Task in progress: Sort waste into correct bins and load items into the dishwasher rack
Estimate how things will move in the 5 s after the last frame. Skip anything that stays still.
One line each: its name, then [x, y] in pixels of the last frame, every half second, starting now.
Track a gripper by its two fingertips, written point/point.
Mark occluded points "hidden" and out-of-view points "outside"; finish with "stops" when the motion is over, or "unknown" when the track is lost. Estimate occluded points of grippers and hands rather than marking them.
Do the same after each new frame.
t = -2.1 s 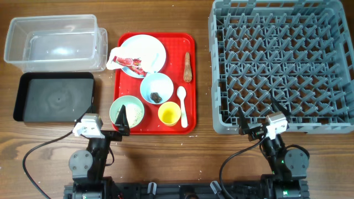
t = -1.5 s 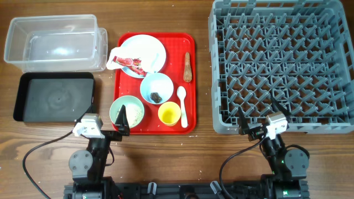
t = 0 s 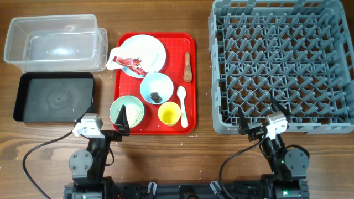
crumpled white napkin: [133, 58] [133, 58] [133, 58] [133, 58] [133, 58] [133, 58] [134, 58] [124, 48] [95, 42] [75, 51] [75, 51]
red wrapper: [130, 65] [130, 65] [130, 65] [130, 65] [130, 65] [130, 65] [131, 66] [131, 69] [122, 78] [111, 88] [107, 92]
robot's left gripper: [94, 105]/[123, 106] [94, 105]/[123, 106] [94, 104]/[122, 105] [88, 83]/[118, 85] [118, 25]/[145, 21] [123, 53]/[146, 43] [135, 58]/[145, 55] [133, 28]/[133, 28] [65, 29]/[70, 26] [94, 47]/[120, 35] [106, 84]/[122, 72]
robot's right gripper: [240, 107]/[270, 98] [240, 107]/[270, 98] [240, 107]/[270, 98] [248, 97]/[282, 87] [241, 56]/[270, 47] [237, 61]/[265, 54] stops

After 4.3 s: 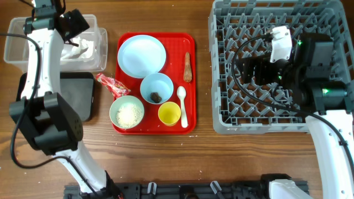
red wrapper: [113, 86] [109, 90] [105, 95] [105, 97] [106, 96] hidden hidden hidden [69, 50] stops
yellow cup: [169, 113] [169, 113] [169, 113] [169, 113] [169, 113] [169, 113] [169, 113] [169, 113] [169, 113] [170, 112] [173, 104]
robot's left gripper: [58, 38]/[82, 24] [111, 71]/[135, 59] [106, 92]/[117, 81] [100, 95]/[110, 80] [106, 93]/[106, 93] [110, 52]/[110, 52] [62, 42]/[70, 31] [111, 36]/[138, 27] [134, 78]/[162, 74] [155, 114]/[167, 113] [170, 92]/[170, 92]
robot's right gripper: [237, 62]/[264, 56] [237, 62]/[264, 57] [237, 62]/[264, 57] [236, 63]/[264, 58] [237, 62]/[264, 56] [238, 46]/[266, 41] [237, 53]/[265, 50] [237, 53]/[265, 50] [237, 56]/[264, 54] [237, 59]/[264, 57] [232, 61]/[257, 58]

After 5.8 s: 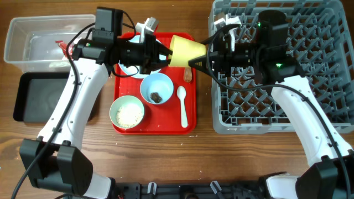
yellow cup: [187, 52] [192, 50] [198, 48] [225, 70] [252, 97] [258, 108] stops
light blue bowl: [157, 88] [157, 88] [157, 88] [157, 88] [157, 88] [157, 88] [157, 87] [158, 85] [159, 83] [119, 82] [70, 81]
dark brown food scrap: [156, 97] [156, 97] [156, 97] [156, 97] [156, 97] [156, 97] hidden hidden hidden hidden [48, 91]
robot's left gripper: [181, 59]/[181, 59] [179, 58]/[179, 57] [180, 62]/[183, 58] [161, 57]/[167, 52] [138, 54]/[146, 50] [136, 58]/[147, 52] [144, 66]/[156, 61] [167, 86]/[180, 90] [174, 87]/[176, 88] [156, 72]/[156, 72] [75, 72]/[75, 71]
robot's right gripper: [189, 63]/[191, 50] [188, 61]/[189, 49] [197, 54]/[199, 44] [223, 66]/[235, 66] [257, 98]/[275, 101] [250, 98]/[271, 102] [241, 68]/[263, 70] stops

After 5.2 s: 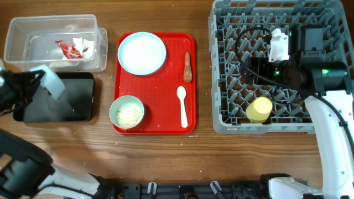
light blue bowl: [50, 81] [59, 82] [136, 77] [157, 81] [158, 86] stops
dark brown food scrap: [48, 91] [53, 112] [53, 116] stops
green bowl: [127, 112] [127, 112] [127, 112] [127, 112] [127, 112] [127, 112] [109, 101] [86, 88] [64, 74] [63, 79] [63, 84]
white rice: [129, 116] [129, 116] [129, 116] [129, 116] [129, 116] [129, 116] [111, 111] [89, 105] [67, 99] stops
robot's left gripper: [46, 71]/[46, 71] [42, 74]/[42, 74] [159, 61]/[159, 61] [165, 88]/[179, 92] [136, 106]/[156, 103] [139, 118]/[149, 118] [142, 100]/[142, 100] [74, 77]/[74, 77] [55, 64]/[55, 64] [48, 59]/[48, 59] [50, 71]/[50, 71]

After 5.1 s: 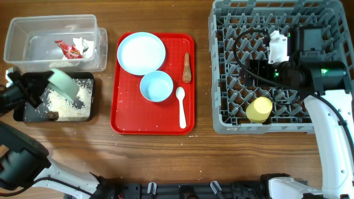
green bowl: [63, 85] [103, 106] [129, 116] stops
brown carrot piece: [188, 68] [188, 68] [188, 68] [188, 68] [188, 68] [188, 68] [188, 68] hidden hidden hidden [76, 99]
robot's left gripper: [54, 72]/[54, 72] [135, 94]/[135, 94] [137, 116]/[149, 114] [151, 73]/[170, 71] [160, 56]/[181, 53] [178, 63]/[194, 67] [179, 66]/[191, 69] [182, 66]/[185, 67] [67, 75]/[70, 72] [61, 107]/[65, 95] [74, 74]/[90, 57]
robot's right gripper: [241, 73]/[266, 73] [241, 69]/[266, 69] [241, 67]/[266, 66] [201, 57]/[224, 56] [224, 61]/[251, 65] [233, 65]/[261, 69] [233, 64]/[261, 68] [233, 64]/[261, 67] [233, 62]/[261, 66] [233, 65]/[262, 68] [182, 70]/[206, 66]

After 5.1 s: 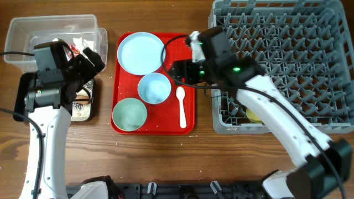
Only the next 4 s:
light blue bowl: [154, 88] [154, 88] [154, 88] [155, 85] [236, 18] [262, 14] [249, 29] [242, 31] [240, 31]
robot's left gripper: [76, 74]/[98, 56] [78, 80]/[101, 62] stops
robot's right gripper: [171, 72]/[194, 68] [158, 79]/[180, 78] [168, 83]/[174, 84] [170, 89]/[170, 89] [263, 20]/[263, 20] [269, 8]/[269, 8] [249, 18]/[259, 11] [200, 24]/[226, 13] [142, 111]/[157, 111]

